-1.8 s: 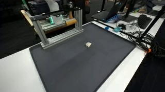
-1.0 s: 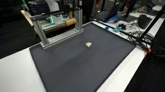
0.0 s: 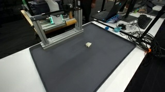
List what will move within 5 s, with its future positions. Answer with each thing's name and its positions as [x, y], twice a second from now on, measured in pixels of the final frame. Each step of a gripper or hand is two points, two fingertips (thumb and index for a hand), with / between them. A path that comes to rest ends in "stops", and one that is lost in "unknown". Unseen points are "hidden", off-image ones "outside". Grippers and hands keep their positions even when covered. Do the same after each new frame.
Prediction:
gripper: outside outside [64, 2]/[74, 1] [65, 4]/[74, 3] [66, 6]/[75, 5] [66, 7]/[74, 6] [65, 6]/[73, 5] [67, 7]/[72, 6] stops

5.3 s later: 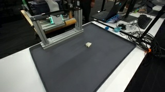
wooden roller with handle: [70, 18] [72, 18] [71, 19] [75, 24] [81, 27] [92, 34] [90, 37] [89, 39] [89, 40] stops
human hand: [91, 6]/[92, 7] [91, 5]/[92, 7] [92, 5]/[93, 7] [99, 10]/[100, 12] [97, 9]/[98, 11] outside outside outside outside outside outside
gripper: [67, 6]/[72, 6] [68, 4]/[73, 4] [65, 3]/[71, 3] [69, 8]/[75, 7] [77, 12]/[82, 11] [91, 23]/[94, 21] [90, 27]/[93, 25] [89, 30]/[92, 28] [89, 31]/[92, 29] stops

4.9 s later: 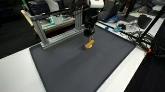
wooden roller with handle: [89, 41] [89, 41] [89, 40] [89, 41] [90, 42] [92, 42] [91, 40] [91, 38] [90, 39] [89, 41] [89, 40]
gripper: [88, 32]/[92, 30] [88, 32]/[91, 30] [87, 32]/[91, 30] [88, 32]/[91, 30] [90, 33]/[93, 31] [92, 34]/[95, 32] [93, 35]/[96, 32] [91, 28]/[94, 26] [90, 32]/[92, 30] stops

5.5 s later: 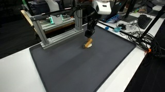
wooden roller with handle: [89, 40] [89, 39] [89, 37] [89, 37] [88, 39] [89, 40] [88, 40] [87, 40] [85, 39] [88, 35] [90, 38]
gripper: [89, 33]/[92, 30] [86, 34]/[89, 31] [87, 32]/[90, 29] [89, 28]/[93, 26] [88, 31]/[92, 29] [89, 32]/[93, 30] [88, 33]/[91, 30] [88, 33]/[91, 31] [86, 33]/[90, 31] [88, 28]/[92, 26] [90, 28]/[94, 27]

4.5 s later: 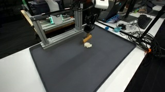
wooden roller with handle: [88, 35] [89, 38] [89, 39] [89, 39] [88, 40] [88, 39] [85, 39] [85, 39] [86, 39] [86, 39] [88, 38]
gripper: [88, 28]/[92, 26] [90, 28]/[93, 27] [88, 29]/[92, 28] [88, 31]/[92, 29] [87, 32]/[91, 30] [87, 32]/[91, 30] [86, 33]/[89, 31] [86, 32]/[90, 30] [88, 32]/[91, 30] [87, 33]/[91, 31] [89, 33]/[92, 31]

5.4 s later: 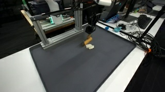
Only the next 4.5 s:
wooden roller with handle: [88, 38] [89, 41] [90, 42] [88, 42] [87, 40] [91, 38] [94, 39] [93, 39] [90, 39] [88, 38]
gripper: [90, 29]/[93, 27] [91, 31]/[94, 30] [91, 34]/[94, 32] [91, 34]/[94, 32] [88, 35]/[91, 33] [92, 30]/[95, 28] [95, 30]/[98, 28] [93, 31]/[96, 29] [91, 31]/[93, 29] [89, 32]/[92, 29]

